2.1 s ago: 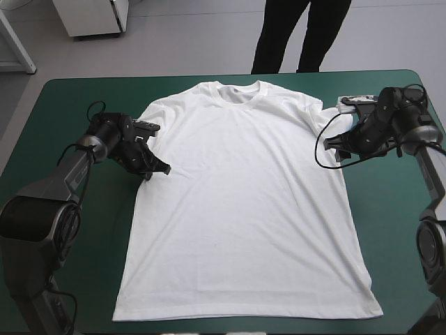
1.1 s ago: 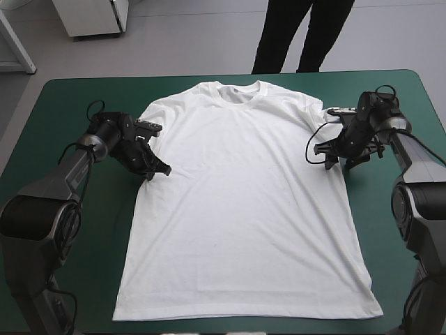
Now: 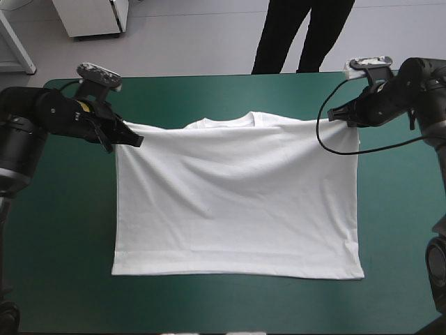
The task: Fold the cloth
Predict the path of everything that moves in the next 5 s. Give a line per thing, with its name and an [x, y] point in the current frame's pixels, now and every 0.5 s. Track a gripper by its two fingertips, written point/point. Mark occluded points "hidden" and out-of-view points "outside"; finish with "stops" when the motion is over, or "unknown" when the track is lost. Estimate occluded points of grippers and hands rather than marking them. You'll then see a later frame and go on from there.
white t-shirt: [238, 199] [234, 148] [236, 103] [244, 77] [246, 107] [246, 140] [244, 160] [244, 170] [243, 180] stops
left gripper: [121, 130]/[123, 126] [85, 80]/[87, 74] [98, 28]/[99, 22] [133, 28]/[135, 23] [144, 87]/[146, 83] [143, 151]/[145, 148] [136, 194]/[138, 191] [134, 214]/[136, 209] [132, 233]/[134, 228] [123, 208]/[128, 193] [128, 169]/[137, 153]
right gripper: [348, 125]/[352, 125] [374, 74]/[378, 71] [366, 14]/[370, 12] [348, 14]/[352, 12] [341, 76]/[345, 75] [340, 140]/[344, 140] [342, 181]/[346, 181] [340, 201]/[345, 200] [339, 221]/[344, 220] [356, 206]/[365, 211] [353, 171]/[364, 174]

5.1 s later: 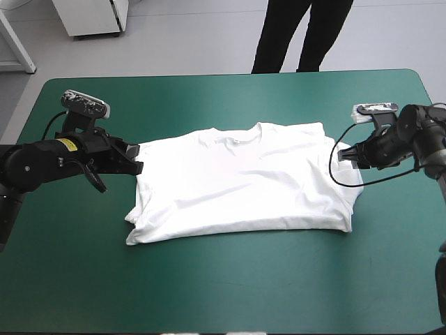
left gripper: [130, 163]/[139, 147] [135, 165]/[145, 149] [134, 167]/[144, 152] [132, 170]/[142, 156] [134, 173]/[144, 159] [135, 176]/[145, 162] [125, 185]/[134, 170] [117, 200]/[126, 185] [125, 228]/[139, 219] [127, 229]/[146, 233] [129, 231]/[149, 237]
right gripper: [352, 165]/[363, 168] [340, 168]/[363, 168] [347, 175]/[351, 175] [330, 158]/[334, 158] [312, 167]/[316, 167] [295, 176]/[298, 176] [305, 164]/[312, 166] [326, 162]/[338, 167] [337, 193]/[352, 201] [338, 197]/[354, 205] [341, 196]/[357, 204]

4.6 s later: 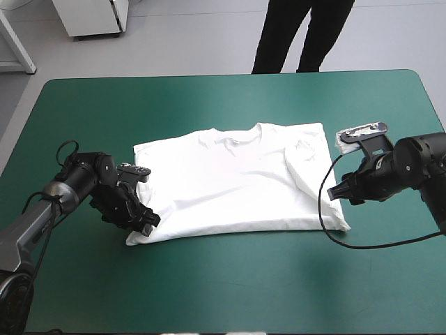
white t-shirt: [236, 183] [236, 183] [236, 184] [236, 184] [235, 188] [233, 196] [228, 194] [225, 189] stops
left gripper: [128, 228]/[148, 235] [129, 232]/[150, 238] [135, 234]/[141, 237] [138, 234]/[143, 237] [137, 240]/[142, 241] [130, 239]/[134, 238] [124, 224]/[128, 221] [126, 216]/[130, 213] [130, 204]/[134, 201] [134, 204]/[139, 201] [123, 193]/[139, 189]
right gripper: [339, 197]/[355, 204] [341, 196]/[357, 204] [332, 206]/[348, 211] [326, 225]/[346, 221] [332, 227]/[342, 224] [339, 222]/[343, 221] [338, 199]/[342, 199] [325, 174]/[329, 173] [313, 159]/[317, 158] [309, 167]/[314, 165] [308, 161]/[323, 158]

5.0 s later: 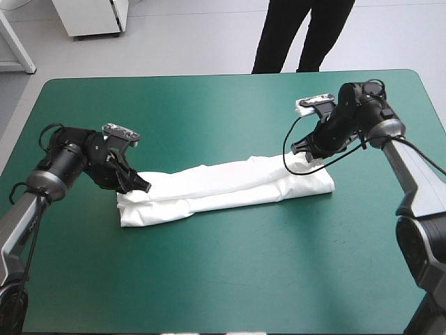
white t-shirt: [226, 186] [226, 186] [226, 186] [226, 186] [226, 186] [226, 186] [226, 186] [226, 186] [226, 186] [223, 185] [218, 178]
left gripper: [123, 193]/[139, 188] [149, 185]/[159, 181] [175, 176]/[180, 173] [193, 180]/[197, 177] [209, 186]/[213, 185] [222, 192]/[226, 190] [220, 190]/[224, 188] stops
right gripper: [308, 161]/[323, 158] [334, 162]/[348, 162] [361, 162]/[372, 167] [353, 161]/[365, 166] [337, 159]/[351, 164] [322, 159]/[339, 163] [315, 164]/[335, 167] [308, 169]/[330, 172] [302, 173]/[323, 175] [299, 167]/[307, 168] [289, 142]/[294, 143]

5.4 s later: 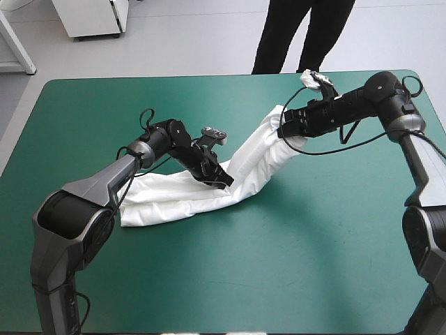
white t-shirt: [214, 174] [206, 177] [199, 180] [191, 183] [184, 189] [177, 194] stops
left gripper: [220, 188]/[224, 186] [205, 174]/[209, 172] [191, 160]/[195, 158] [179, 148]/[182, 145] [170, 142]/[174, 138] [161, 136]/[165, 131] [158, 134]/[162, 129] stops
right gripper: [278, 135]/[282, 137] [260, 141]/[264, 143] [243, 147]/[247, 149] [222, 155]/[226, 157] [191, 168]/[195, 170] [161, 181]/[164, 183] [184, 157]/[194, 155] [231, 158]/[245, 154] [237, 167]/[254, 166] [221, 188]/[235, 188] [209, 188]/[229, 188]

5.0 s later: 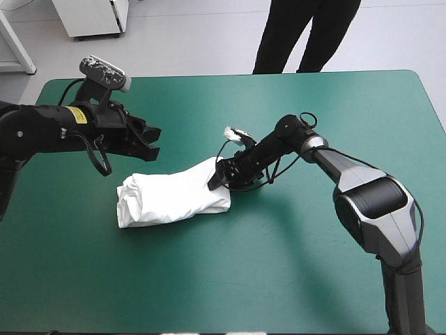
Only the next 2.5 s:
white t-shirt: [174, 194] [174, 195] [196, 187] [265, 156] [329, 149] [359, 158]
right gripper: [209, 188]/[229, 188] [212, 191]/[220, 191] [233, 180]/[238, 180] [301, 147]/[305, 146] [366, 148]/[370, 147] [398, 161]/[402, 161]

